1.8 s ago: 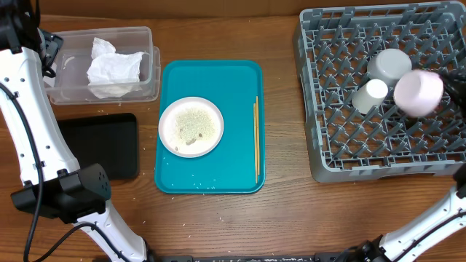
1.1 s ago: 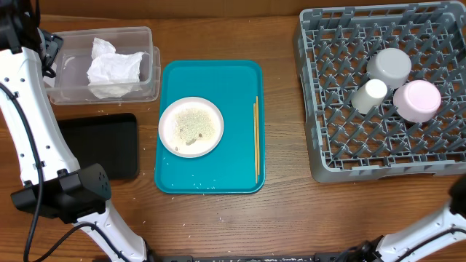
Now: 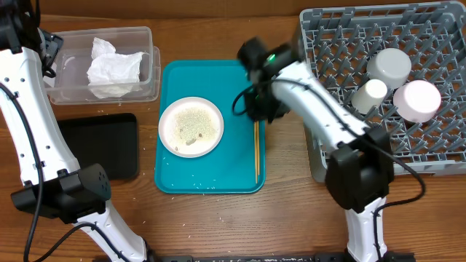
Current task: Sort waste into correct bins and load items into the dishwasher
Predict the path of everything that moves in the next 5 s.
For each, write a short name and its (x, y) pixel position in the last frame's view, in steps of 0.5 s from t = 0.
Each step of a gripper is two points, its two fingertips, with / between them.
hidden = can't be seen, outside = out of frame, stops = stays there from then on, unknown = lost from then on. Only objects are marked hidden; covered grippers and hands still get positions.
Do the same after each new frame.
wooden chopstick: (256, 143) (256, 143) (256, 143) (256, 143) (256, 143) (256, 143) (254, 143) (259, 139) (285, 116) (311, 93) hidden
robot's right gripper: (257, 121)/(267, 119) (251, 144)/(260, 142) (248, 141)/(256, 139) (248, 136)/(256, 134) (248, 132)/(256, 131) (249, 133)/(258, 132) (248, 136)/(255, 135) (251, 121)/(251, 121) (323, 50)/(323, 50) (326, 82)/(331, 82) (303, 92)/(310, 93)

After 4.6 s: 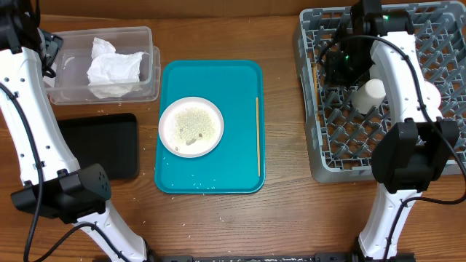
wooden chopstick: (258, 136) (258, 136) (258, 136) (258, 136) (257, 136) (254, 137) (272, 94) (336, 87) hidden hidden hidden
robot's right gripper: (325, 83)/(331, 83) (290, 95)/(297, 95) (250, 130)/(258, 129) (251, 124)/(259, 123) (251, 131)/(259, 129) (253, 133)/(254, 133) (273, 90)/(273, 90) (334, 83)/(335, 83) (324, 92)/(337, 92) (379, 51)/(414, 70) (464, 53)/outside

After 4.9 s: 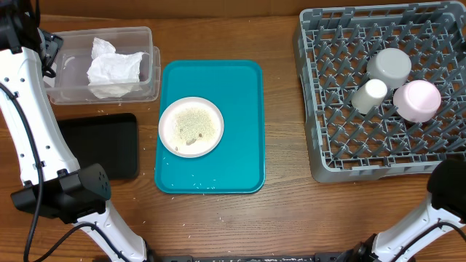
pink plate: (191, 127) (191, 127) (191, 127) (191, 127) (191, 127) (191, 128) (190, 133) (183, 132) (149, 126) (113, 136) (110, 136)
rice with food scraps: (194, 127) (194, 127) (194, 127) (194, 127) (194, 127) (193, 128) (192, 133) (185, 132) hidden (117, 139) (110, 148)
robot's left gripper: (25, 95)/(44, 56) (95, 93)/(115, 57) (201, 109)/(230, 97) (214, 117)/(231, 111) (211, 121)/(227, 116) (220, 129)/(234, 126) (219, 132)/(223, 131) (217, 131)/(217, 131) (183, 115)/(183, 115) (136, 113)/(136, 113) (117, 105)/(117, 105)

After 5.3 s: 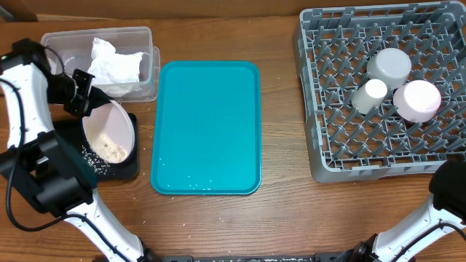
pink plate: (108, 132) (100, 127) (94, 123) (79, 130) (94, 132) (159, 126) (220, 120) (219, 129) stops
robot's left gripper: (112, 99)/(112, 99) (90, 97)/(90, 97) (74, 96)/(74, 95) (52, 108)/(52, 108) (83, 103)/(83, 102) (197, 106)/(197, 106) (251, 122)/(251, 122) (223, 117)/(235, 117) (147, 67)/(175, 52) (96, 71)/(132, 53) (91, 71)/(128, 54)
robot's right gripper: (465, 53)/outside (465, 53)/outside (465, 53)/outside (465, 53)/outside (465, 53)/outside (465, 53)/outside (465, 53)/outside (437, 41)/(459, 73) (289, 64)/(322, 72) (245, 112)/(266, 110) (238, 126)/(253, 124)

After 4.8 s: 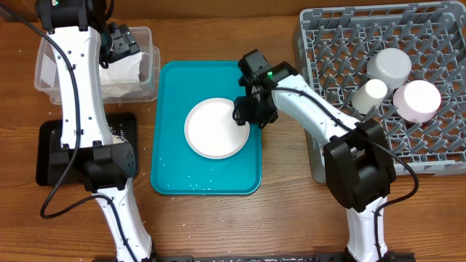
pink plate: (216, 128) (216, 128) (239, 105) (301, 35) (348, 28) (345, 31) (344, 34) (347, 38) stops
robot's right gripper: (238, 123)/(254, 121) (240, 134)/(252, 133) (251, 118)/(251, 118) (363, 35)/(363, 35) (387, 34)/(388, 34) (385, 35)/(385, 35) (381, 32)/(381, 32) (373, 45)/(381, 46) (358, 16)/(403, 27) (389, 68)/(441, 85) (371, 155)/(417, 165)

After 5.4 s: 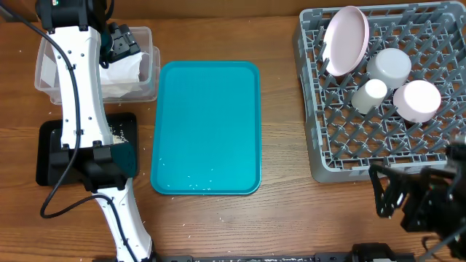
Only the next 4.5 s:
robot's left gripper: (91, 71)/(128, 54) (91, 71)/(128, 54) (91, 71)/(128, 54) (91, 71)/(128, 54) (91, 71)/(128, 54) (91, 71)/(128, 54) (91, 71)/(128, 54) (91, 71)/(128, 54) (87, 63)/(126, 49) (122, 82)/(160, 78)
robot's right gripper: (372, 170)/(423, 169) (372, 194)/(422, 188) (355, 168)/(400, 159) (341, 147)/(379, 137) (351, 140)/(387, 140) (345, 146)/(383, 147) stops

